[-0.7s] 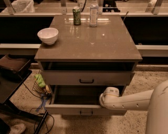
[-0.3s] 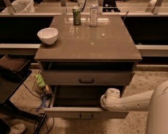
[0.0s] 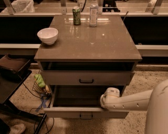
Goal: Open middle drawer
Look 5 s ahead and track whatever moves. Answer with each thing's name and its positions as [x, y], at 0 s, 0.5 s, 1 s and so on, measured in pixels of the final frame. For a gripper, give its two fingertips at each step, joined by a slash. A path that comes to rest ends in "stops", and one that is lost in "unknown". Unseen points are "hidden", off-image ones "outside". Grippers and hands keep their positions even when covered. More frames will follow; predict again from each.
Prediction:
gray drawer with black handle: [86, 102] [86, 102] [86, 102] [86, 105] [86, 108] [86, 108] [86, 111] [86, 112] [86, 115] stops
robot gripper: [108, 107]/[107, 102] [105, 102]/[105, 97] [107, 104]/[106, 99] [110, 112]/[110, 106] [111, 116]/[110, 110] [111, 118]/[110, 111] [111, 123]/[110, 116] [109, 127]/[110, 120] [109, 132]/[110, 124] stops

